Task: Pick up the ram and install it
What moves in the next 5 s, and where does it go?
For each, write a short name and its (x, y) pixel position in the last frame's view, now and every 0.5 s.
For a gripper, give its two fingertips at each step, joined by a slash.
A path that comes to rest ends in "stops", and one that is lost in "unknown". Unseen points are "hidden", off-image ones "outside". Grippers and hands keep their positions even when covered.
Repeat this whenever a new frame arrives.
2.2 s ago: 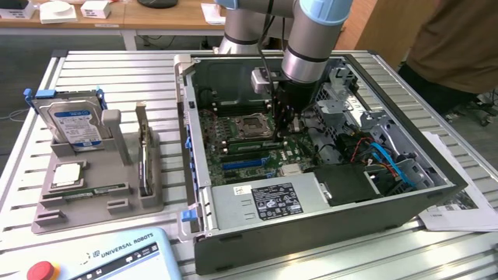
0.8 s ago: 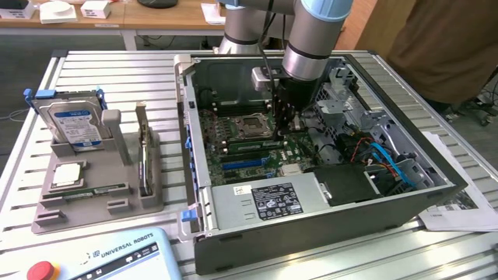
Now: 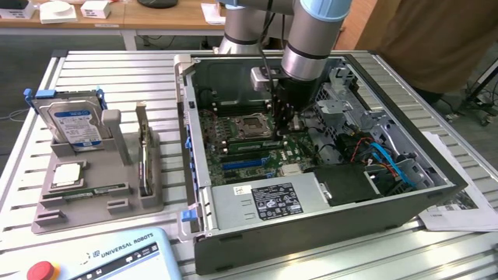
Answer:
black gripper: (278, 141)/(276, 138) (275, 141)/(273, 138) (271, 141)/(270, 138) (268, 141)/(267, 138) (265, 142)/(263, 139) (261, 142)/(259, 139) (257, 142)/(255, 139) (253, 143)/(251, 140) (248, 143)/(246, 140) (243, 143)/(242, 140) (240, 143)/(239, 140)

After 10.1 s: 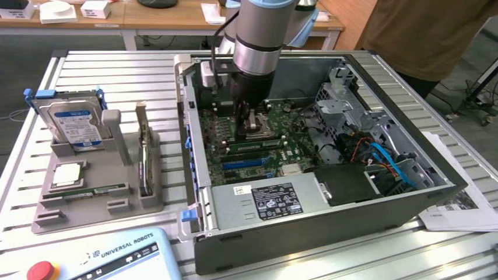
black gripper: (240, 140)/(240, 137) (241, 137)/(240, 134) (241, 135)/(241, 132) (242, 132)/(241, 129) (242, 129)/(242, 126) (243, 124)/(242, 121) (244, 119)/(244, 116) (245, 113)/(245, 110) (246, 107)/(245, 104) (247, 101)/(246, 97) (248, 93)/(247, 90)

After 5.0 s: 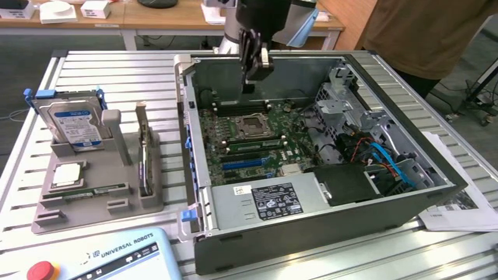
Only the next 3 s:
black gripper: (248, 93)/(247, 90) (249, 86)/(248, 83) (250, 78)/(250, 75) (252, 71)/(251, 68) (253, 64)/(252, 61) (254, 57)/(253, 55) (254, 53)/(254, 51)

